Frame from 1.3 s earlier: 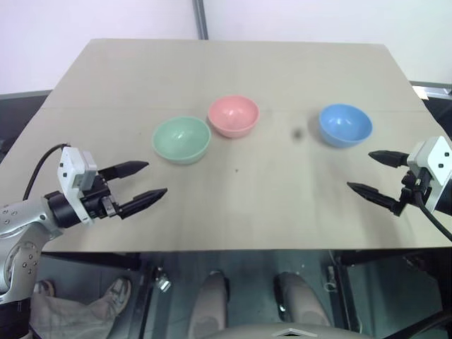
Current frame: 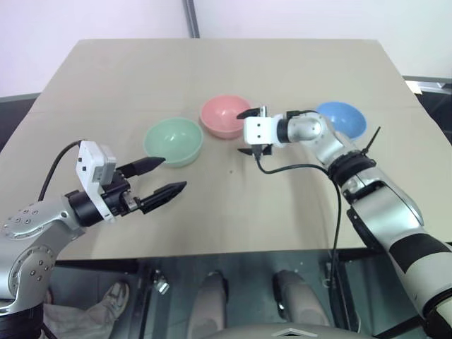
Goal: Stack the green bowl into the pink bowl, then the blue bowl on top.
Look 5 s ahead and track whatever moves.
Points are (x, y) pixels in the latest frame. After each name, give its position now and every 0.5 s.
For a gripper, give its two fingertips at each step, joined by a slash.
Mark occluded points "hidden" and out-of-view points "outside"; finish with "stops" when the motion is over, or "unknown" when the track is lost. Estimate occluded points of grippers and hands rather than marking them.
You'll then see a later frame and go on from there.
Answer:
pink bowl: (226, 117) (229, 117) (232, 117) (234, 116) (240, 123) (235, 146) (235, 165) (239, 165) stops
green bowl: (174, 142) (176, 142) (179, 141) (181, 140) (180, 141) (181, 139) (174, 141) (180, 138) (203, 148) (226, 157) (239, 160)
left gripper: (166, 159)/(187, 182) (193, 140)/(207, 162) (227, 117)/(234, 137) (230, 121)/(233, 139) (232, 134)/(233, 146) (223, 160)/(223, 168) (220, 142)/(214, 163) (177, 137)/(168, 162) (194, 143)/(184, 167) (212, 149)/(200, 172) (227, 151)/(214, 174)
right gripper: (236, 117)/(237, 149) (276, 135)/(271, 171) (331, 162)/(317, 201) (349, 145)/(324, 178) (355, 133)/(326, 165) (352, 129)/(324, 161) (344, 129)/(319, 161) (330, 133)/(309, 167) (332, 135)/(312, 170) (334, 137)/(314, 172) (338, 138)/(318, 173)

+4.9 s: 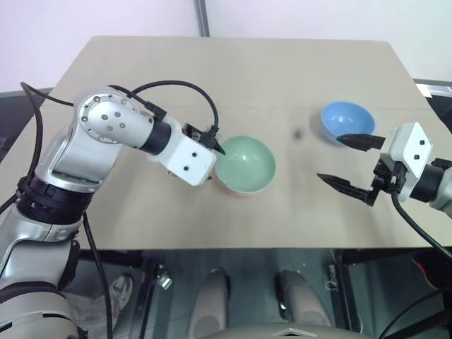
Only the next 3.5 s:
green bowl: (244, 165) (237, 161) stops
blue bowl: (347, 124) (344, 122) (342, 121) (340, 121) (334, 108) (294, 106) (253, 125) (237, 155)
left gripper: (226, 154)/(213, 177) (222, 146)/(213, 173) (217, 131)/(219, 169) (204, 128)/(214, 167) (191, 136)/(202, 170) (179, 142)/(192, 174) (171, 145)/(185, 175) (169, 143)/(184, 172)
right gripper: (336, 138)/(316, 174) (331, 133)/(315, 158) (329, 134)/(315, 154) (331, 138)/(318, 155) (326, 125)/(314, 138) (291, 125)/(277, 135) (254, 136)/(242, 151) (244, 140)/(239, 167)

